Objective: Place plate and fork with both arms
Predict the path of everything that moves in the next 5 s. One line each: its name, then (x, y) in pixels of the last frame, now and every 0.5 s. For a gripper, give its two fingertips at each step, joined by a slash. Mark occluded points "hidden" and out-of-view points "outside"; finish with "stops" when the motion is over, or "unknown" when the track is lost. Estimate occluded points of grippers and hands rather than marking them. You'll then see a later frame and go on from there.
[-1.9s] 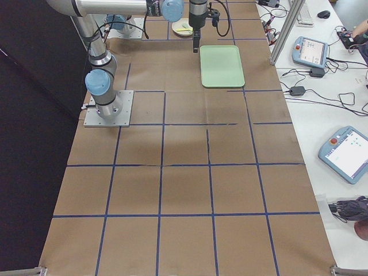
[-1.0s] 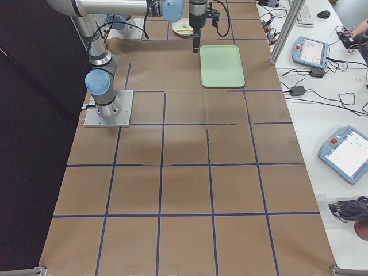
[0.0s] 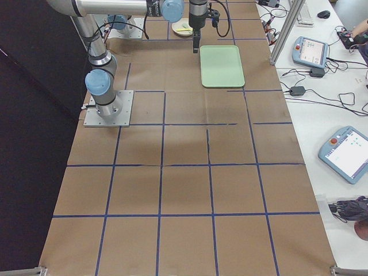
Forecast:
round off-white plate: (184, 27) (184, 27) (184, 27) (184, 27) (184, 27) (184, 27) (184, 27) (184, 27) (187, 27) (192, 27) (198, 28)
yellow plastic fork: (185, 29) (185, 29) (185, 29) (185, 29) (185, 29) (185, 29) (185, 29) (185, 29) (188, 29) (193, 30) (200, 31)
pale green spoon: (187, 27) (187, 27) (187, 27) (187, 27) (187, 27) (187, 27) (187, 27) (187, 27) (189, 27) (194, 27) (200, 29)
robot's left gripper: outside outside outside (186, 7)/(185, 12) (189, 15)/(188, 20) (189, 16)/(188, 20) (187, 18)/(187, 21) (186, 20)/(186, 21) (188, 19)/(188, 20) (191, 19)/(191, 19) (197, 21)/(197, 21)

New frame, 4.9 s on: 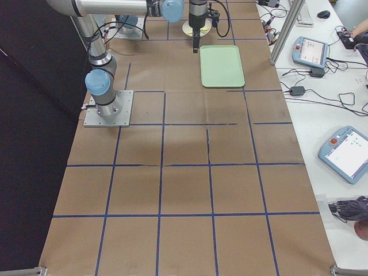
round off-white plate: (197, 27) (203, 31) (210, 39) (218, 50) (224, 59) stops
yellow plastic fork: (198, 30) (205, 34) (212, 42) (220, 53) (225, 62) stops
pale green spoon: (198, 28) (205, 32) (212, 40) (220, 51) (225, 60) stops
robot's left gripper: (195, 20)/(195, 21) (205, 26)/(205, 26) (218, 38)/(218, 38) (221, 48)/(222, 48) (222, 51)/(222, 51) (221, 50)/(222, 52) (220, 33)/(221, 37) (206, 3)/(206, 10) outside outside outside
robot's right gripper: (195, 42)/(195, 53) (195, 42)/(195, 53) (196, 42)/(195, 53) (196, 42)/(195, 53) (196, 42)/(195, 53) (195, 42)/(195, 53) (195, 42)/(195, 53) (196, 42)/(195, 53) (197, 41)/(196, 52) (200, 40)/(200, 51) (211, 35)/(212, 45)

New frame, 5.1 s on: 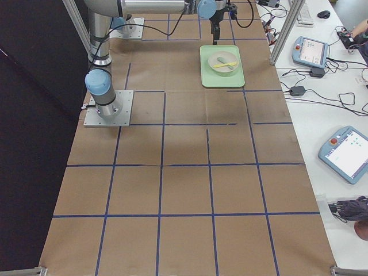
robot's right gripper: (213, 35)/(214, 45) (217, 41)/(219, 50) (220, 50)/(222, 59) (221, 56)/(222, 63) (221, 60)/(222, 64) (221, 61)/(221, 66) (221, 62)/(221, 67) (220, 64)/(221, 68) (220, 65)/(221, 68) (221, 65)/(221, 67) (223, 62)/(223, 64)

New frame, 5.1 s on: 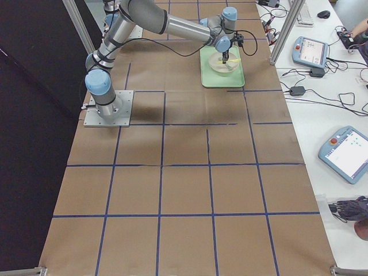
yellow plastic fork: (228, 61) (227, 58) (226, 59) (224, 69) (223, 79) stops
robot's right gripper: (223, 61)/(224, 63) (222, 56)/(222, 59) (219, 62)/(219, 64) (217, 72)/(217, 74) (218, 78)/(218, 80) (220, 78)/(220, 81) (222, 66)/(223, 76) (216, 55)/(217, 65) (204, 40)/(205, 51) (196, 40)/(197, 51) (195, 40)/(195, 51)

